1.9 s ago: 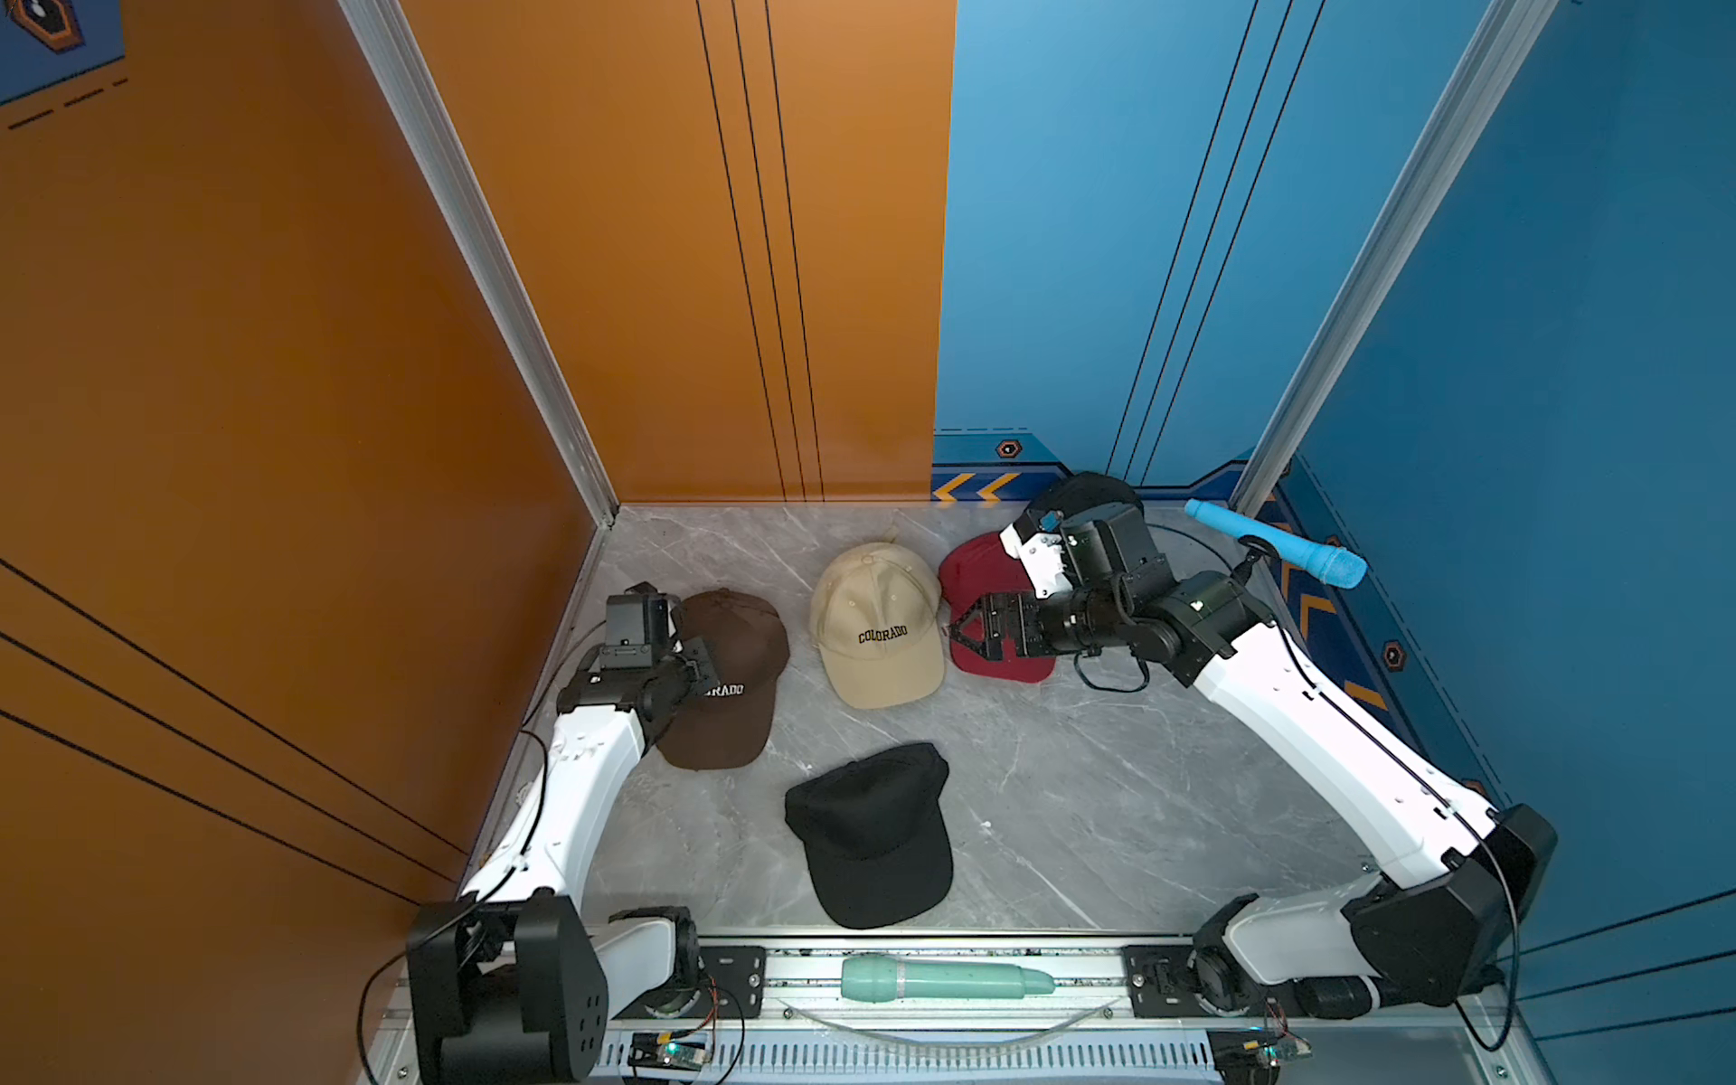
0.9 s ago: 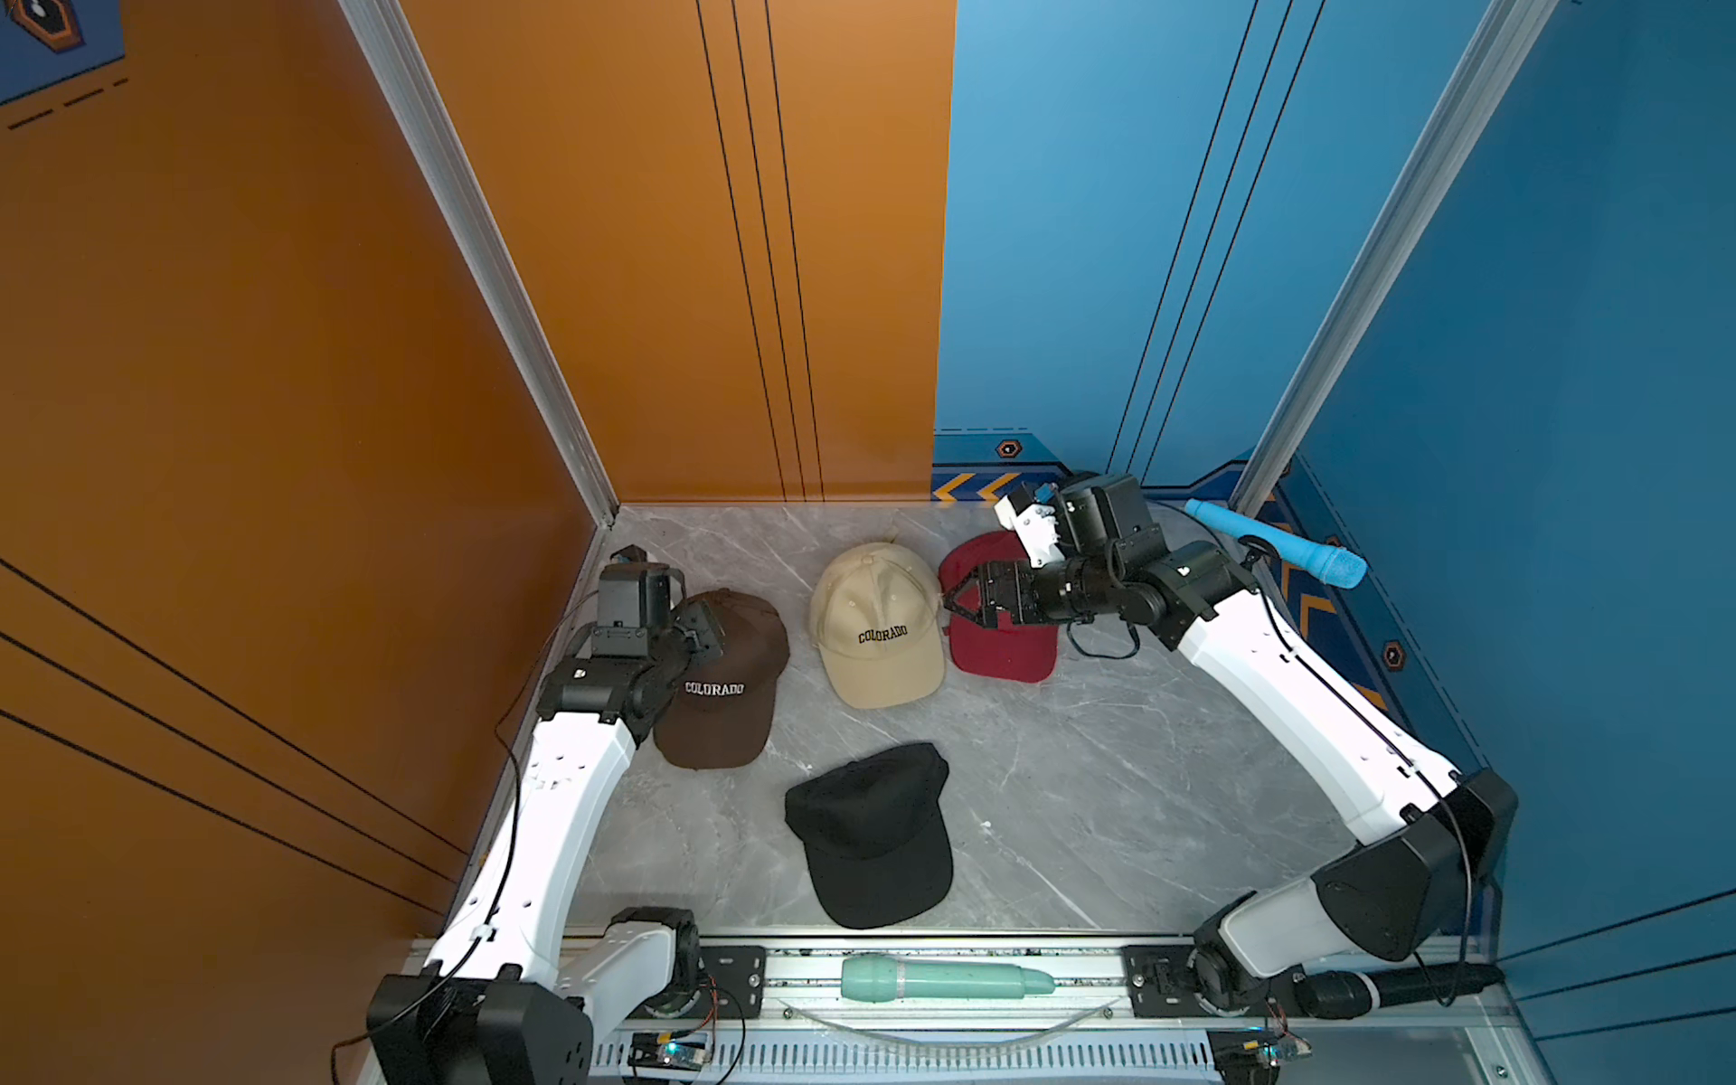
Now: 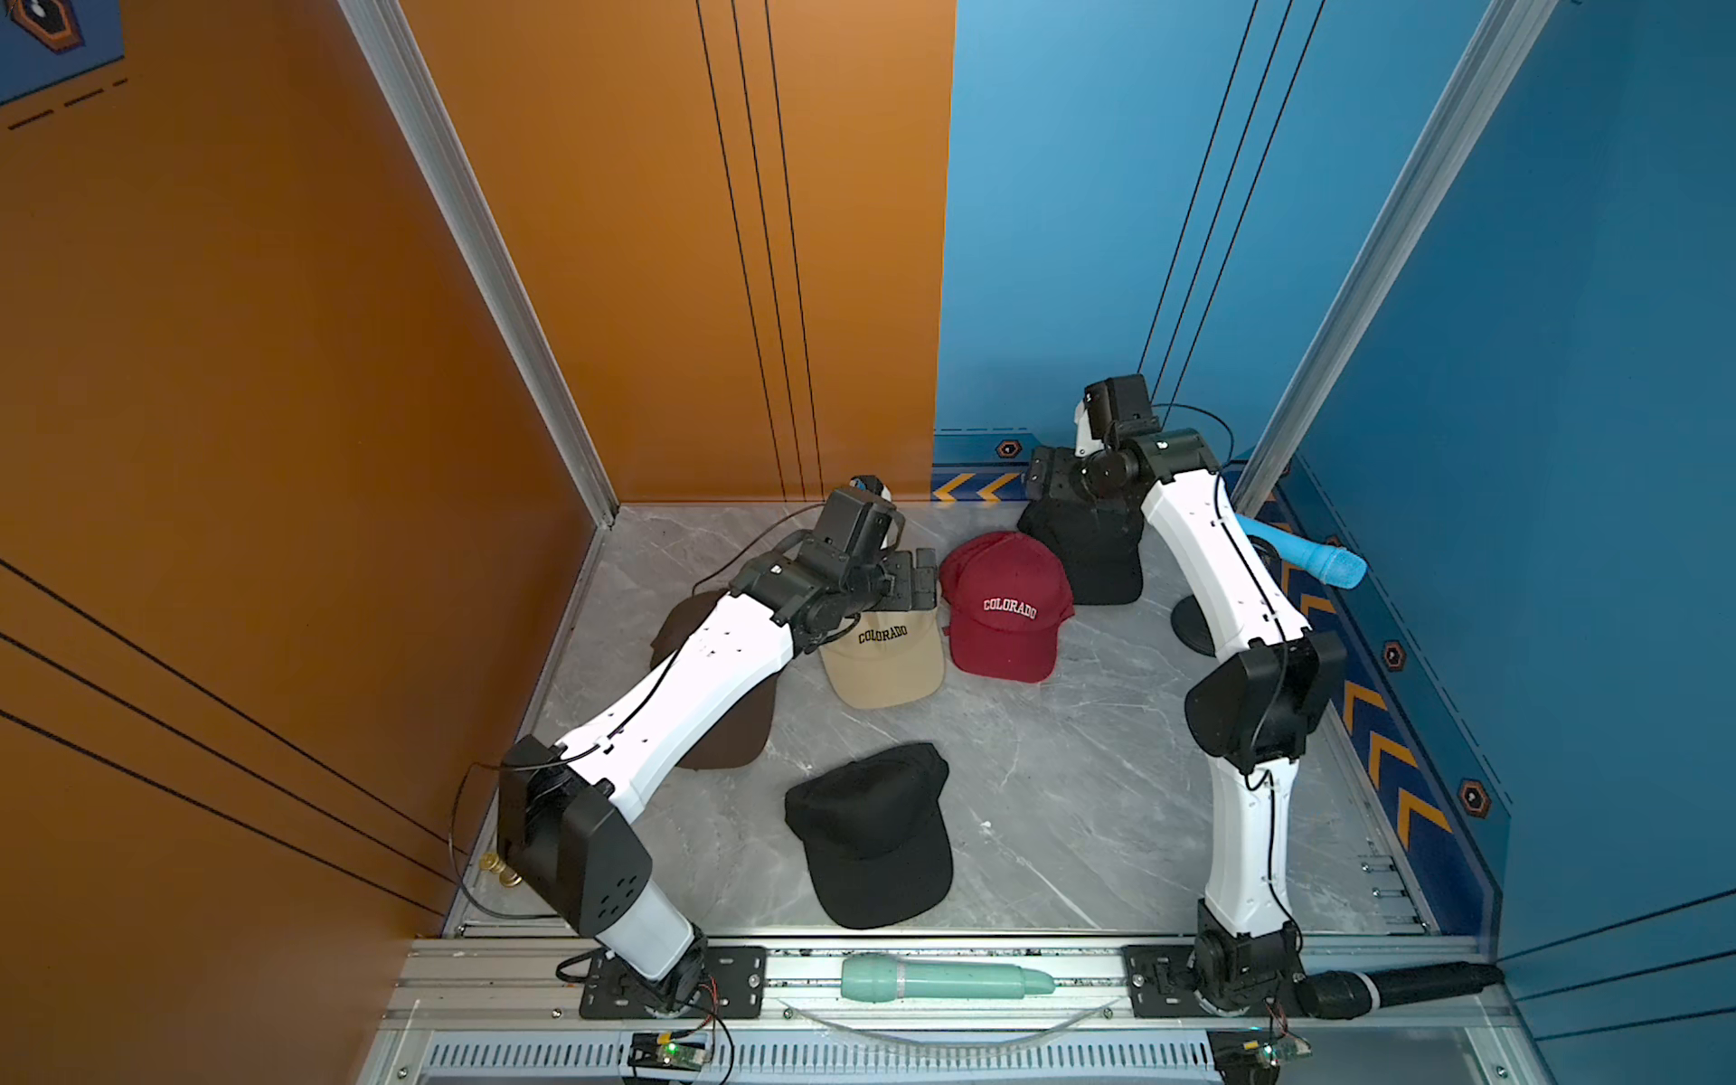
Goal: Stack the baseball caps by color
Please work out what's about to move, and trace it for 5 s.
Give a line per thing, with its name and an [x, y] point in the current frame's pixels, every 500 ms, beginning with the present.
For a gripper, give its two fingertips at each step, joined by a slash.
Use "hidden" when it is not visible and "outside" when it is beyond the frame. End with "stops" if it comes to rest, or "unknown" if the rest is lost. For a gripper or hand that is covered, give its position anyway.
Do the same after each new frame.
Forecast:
black baseball cap: [1082, 540] [1082, 540] [1082, 540] [1082, 540] [1082, 540] [1082, 540] [1087, 535] [1099, 517] [1100, 498] [1082, 513] [1041, 587]
robot's left gripper: [866, 575]/[935, 574] [910, 563]/[977, 565] [917, 560]/[983, 561] [914, 560]/[980, 561] [908, 562]/[974, 563] [889, 566]/[958, 565] [879, 575]/[949, 574] [877, 589]/[947, 589] [868, 589]/[939, 589] [803, 600]/[874, 592] [757, 671]/[825, 653]
robot's right gripper: [1028, 480]/[1091, 493] [1050, 489]/[1110, 498] [1080, 493]/[1140, 503] [1074, 507]/[1132, 516] [1078, 508]/[1123, 516] [1094, 512]/[1102, 514] [1099, 513]/[1100, 513] [1109, 483]/[1111, 483] [1117, 468]/[1119, 468] [1112, 458]/[1114, 458] [1068, 553]/[1070, 553]

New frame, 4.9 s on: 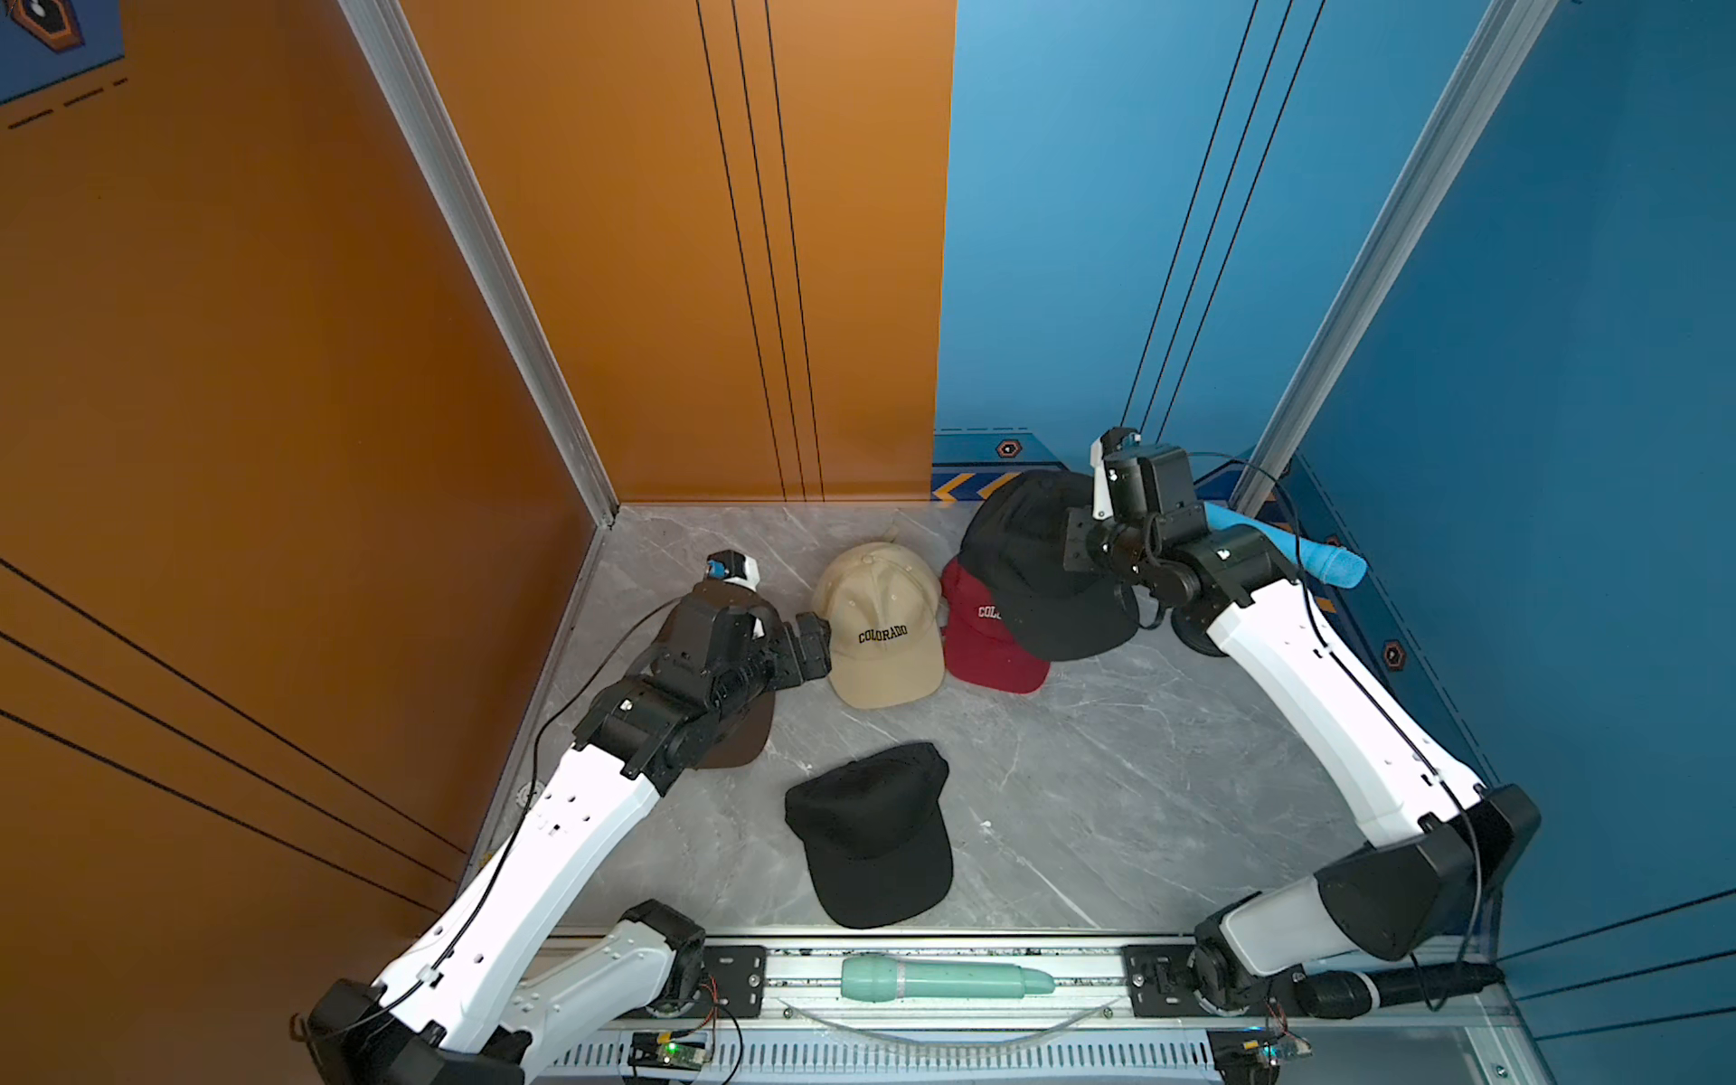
black baseball cap: [1047, 564] [1023, 651] [941, 743] [895, 775] [854, 806] [868, 806] [865, 814] [868, 814] [934, 765] [959, 757] [968, 754]
robot's left gripper: [760, 644]/[828, 629] [739, 711]/[808, 691] [710, 723]/[780, 697] [689, 720]/[761, 692] [689, 707]/[763, 682] [689, 694]/[763, 671] [688, 693]/[762, 670] [682, 693]/[758, 668] [689, 675]/[763, 651] [687, 662]/[760, 634] [689, 652]/[759, 620]
robot's right gripper: [1073, 528]/[1075, 528] [1044, 617]/[1045, 617] [966, 704]/[967, 703] [903, 768]/[905, 768] [869, 788]/[870, 788] [883, 778]/[885, 778] [875, 781]/[877, 781] [875, 781]/[877, 781] [945, 731]/[947, 731] [978, 724]/[992, 727] [988, 667]/[1041, 676]

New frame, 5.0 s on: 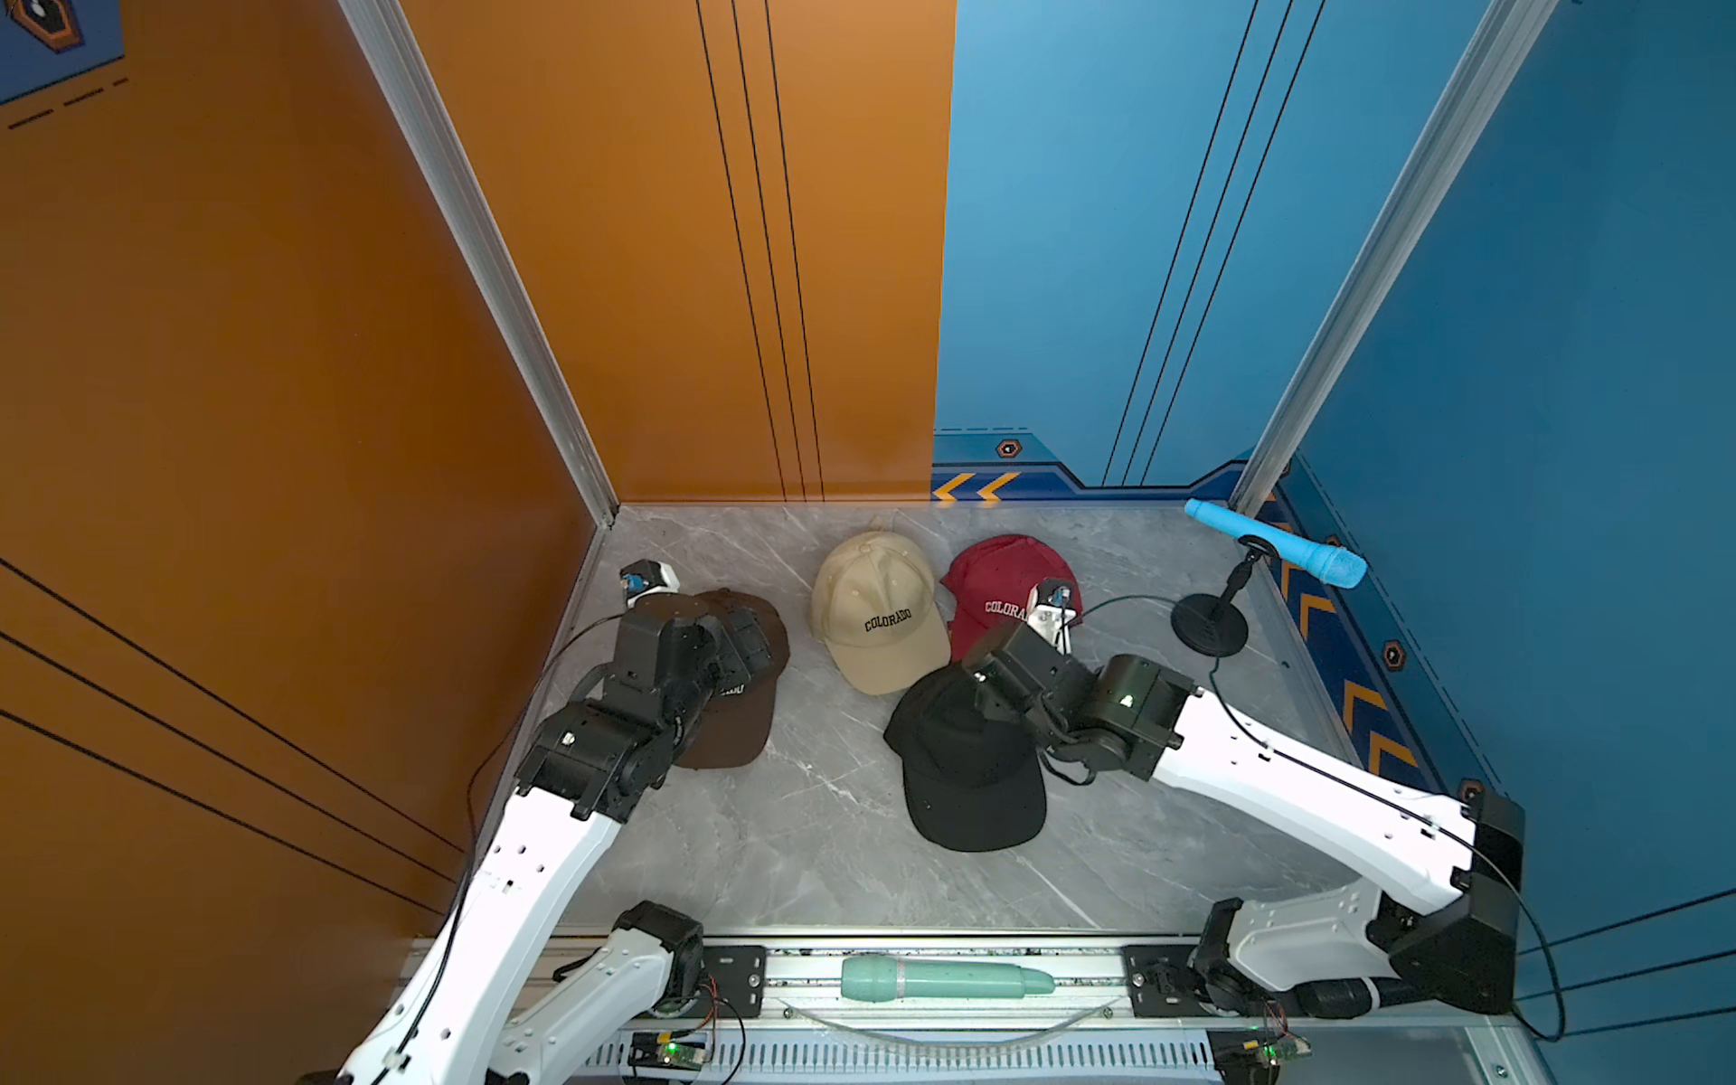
beige Colorado cap: [879, 613] [879, 613] [879, 613] [862, 587] [846, 575] stops
red Colorado cap: [1012, 608] [1012, 608] [1012, 608] [1012, 608] [1012, 608] [1012, 608] [1012, 608] [1012, 608] [1020, 593] [1033, 578] [1039, 575]
robot's left gripper: [688, 652]/[759, 620] [825, 673]/[886, 652] [849, 648]/[899, 626] [829, 612]/[876, 590] [806, 617]/[853, 594] [823, 587]/[874, 565] [871, 582]/[929, 565] [810, 600]/[868, 577] [771, 608]/[831, 581] [760, 606]/[821, 578] [715, 604]/[784, 578]
robot's right gripper: [988, 667]/[1040, 676] [1065, 629]/[1119, 644] [1090, 620]/[1143, 637] [1099, 618]/[1151, 637] [1086, 617]/[1136, 635] [1085, 610]/[1140, 628] [1039, 600]/[1086, 612] [997, 626]/[1040, 635] [1017, 615]/[1058, 623] [1061, 598]/[1102, 606] [1052, 576]/[1115, 585]

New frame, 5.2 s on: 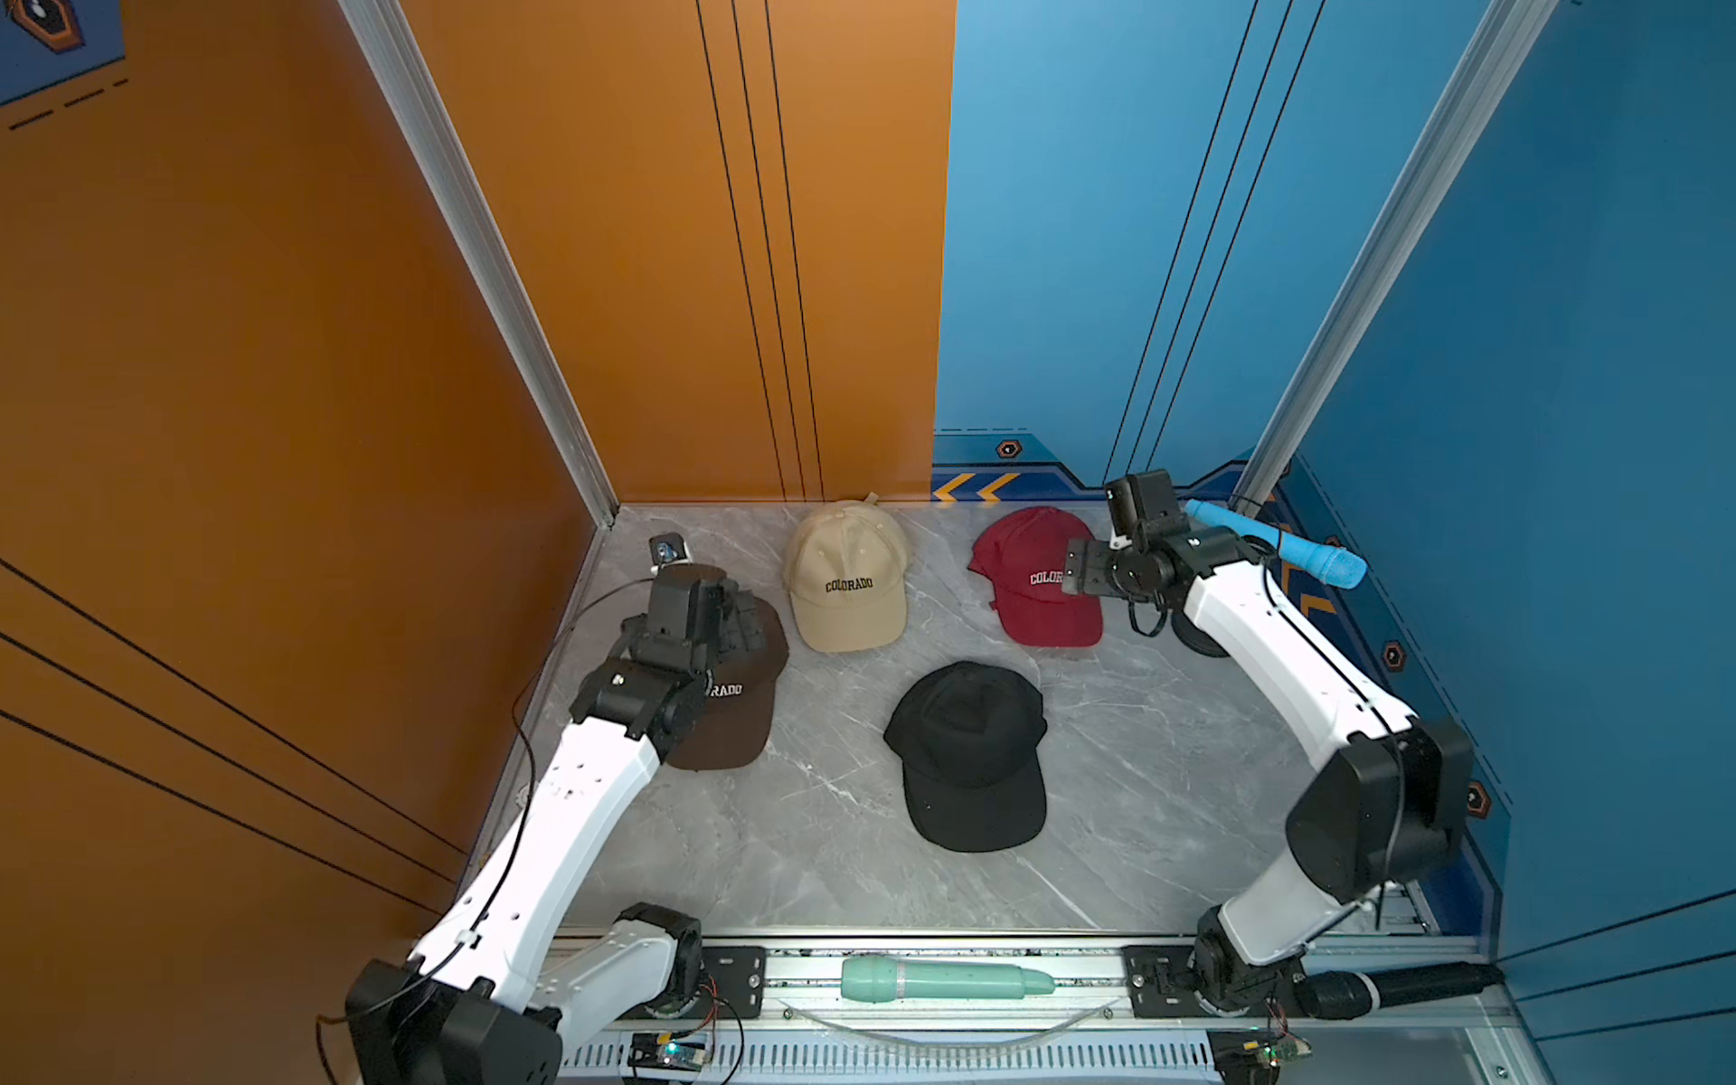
brown Colorado cap: [719, 678] [719, 678] [716, 672] [708, 653] [705, 636] [705, 627] stops
robot's left gripper: [665, 623]/[741, 605] [638, 652]/[716, 644] [640, 679]/[713, 672] [651, 687]/[718, 678] [666, 653]/[730, 645] [676, 638]/[739, 633] [683, 645]/[745, 641] [672, 627]/[738, 623] [681, 671]/[744, 667] [680, 656]/[744, 652] [679, 655]/[743, 651]
robot's right gripper: [1069, 570]/[1140, 579] [1096, 620]/[1167, 620] [1137, 644]/[1209, 654] stops

